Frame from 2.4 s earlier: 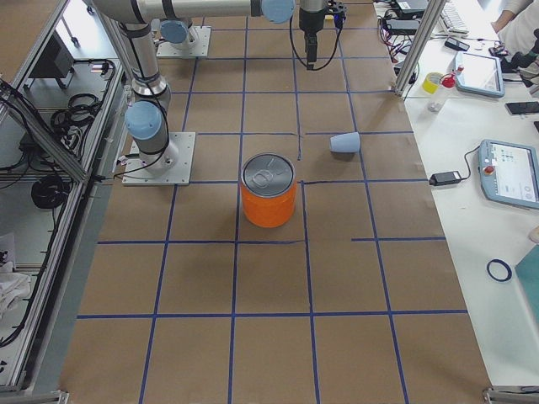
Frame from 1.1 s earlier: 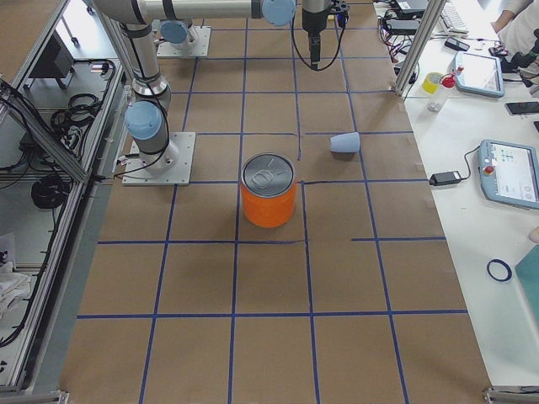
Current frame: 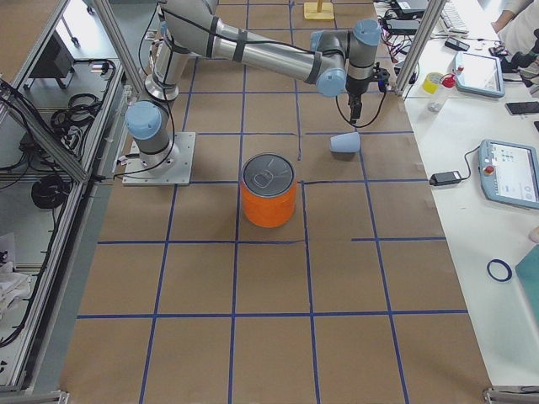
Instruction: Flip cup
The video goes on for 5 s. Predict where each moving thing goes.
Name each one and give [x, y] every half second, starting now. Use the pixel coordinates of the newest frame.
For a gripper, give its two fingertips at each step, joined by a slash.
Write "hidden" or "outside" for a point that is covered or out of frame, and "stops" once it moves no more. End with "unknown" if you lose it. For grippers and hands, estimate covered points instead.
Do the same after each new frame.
light blue cup: [345, 143] [345, 143] [345, 143] [345, 143] [345, 143] [346, 143] [346, 143] [346, 142] [342, 129] [335, 110] [326, 90]
robot's right gripper: [351, 106]/[353, 122] [353, 123]/[355, 139] [354, 131]/[355, 147] [351, 132]/[353, 149] [347, 135]/[352, 152] [347, 138]/[351, 153] [348, 145]/[350, 153] [350, 145]/[351, 149] [346, 135]/[348, 139] [338, 111]/[340, 115] [327, 91]/[330, 93]

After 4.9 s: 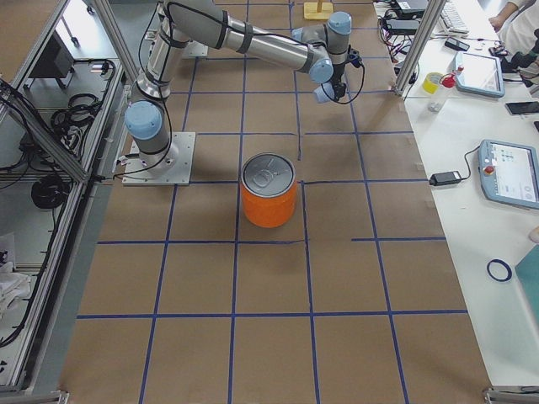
light blue cup: [328, 93] [321, 83] [314, 74] [306, 71] [301, 75] stops
robot's right gripper: [330, 95]/[332, 98] [320, 80]/[324, 82] [312, 74]/[316, 74] [301, 72]/[305, 72] [297, 79]/[302, 79] [297, 80]/[302, 79] [296, 81]/[301, 80] [296, 82]/[300, 81] [291, 81]/[304, 80] [288, 80]/[306, 78] [288, 77]/[307, 75]

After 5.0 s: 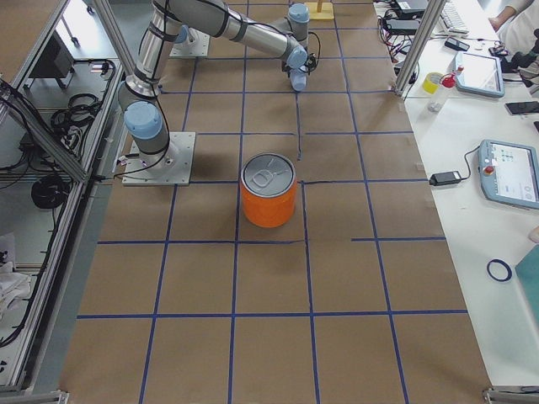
robot's right gripper: [288, 77]/[307, 75] [289, 73]/[308, 71] [293, 66]/[313, 66] [295, 59]/[317, 62] [294, 55]/[316, 60] [294, 52]/[314, 61] [299, 45]/[314, 58] [303, 44]/[312, 60] [301, 42]/[305, 59] [300, 39]/[301, 56] [298, 41]/[298, 58]

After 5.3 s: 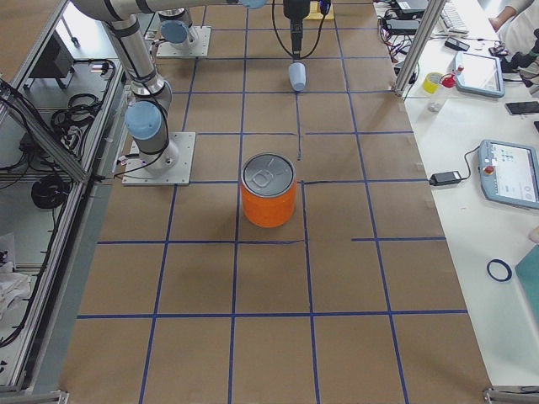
light blue cup: [297, 77] [297, 77] [297, 77] [297, 77] [297, 77] [297, 77] [297, 77] [297, 77] [299, 73] [307, 64] [324, 48]
robot's left gripper: outside outside outside outside [302, 26]/[303, 29] [301, 54]/[303, 53] [297, 68]/[300, 64] [297, 72]/[300, 68] [299, 71]/[300, 70] [306, 65]/[307, 64] [323, 48]/[324, 48]
robot's right gripper: [297, 42]/[297, 59] [297, 41]/[296, 58] [297, 41]/[296, 58] [297, 41]/[296, 58] [297, 42]/[296, 59] [293, 44]/[292, 60] [288, 47]/[289, 64] stops

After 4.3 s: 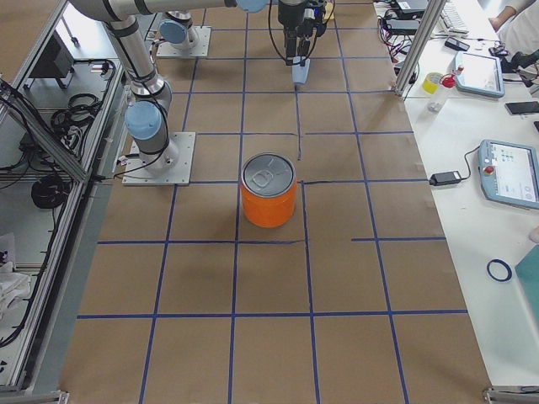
light blue cup: [301, 70] [317, 54] [328, 41] [326, 32] [324, 25] [322, 31] stops
robot's left gripper: [302, 68]/[302, 67] [315, 57]/[315, 56] [334, 36]/[334, 36] [326, 29]/[326, 30] [323, 27]/[323, 28] [322, 33]/[322, 34] [320, 33]/[320, 34] [321, 33]/[321, 34] [322, 25]/[322, 33] [318, 11]/[315, 22] outside/[300, 8]

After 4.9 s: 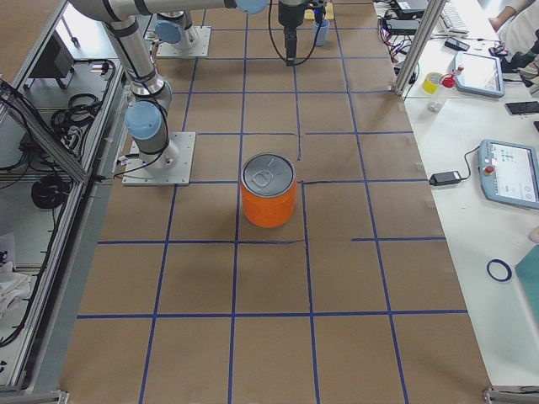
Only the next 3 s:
robot's left gripper: [308, 1]/[304, 11] outside/[289, 5] outside stops

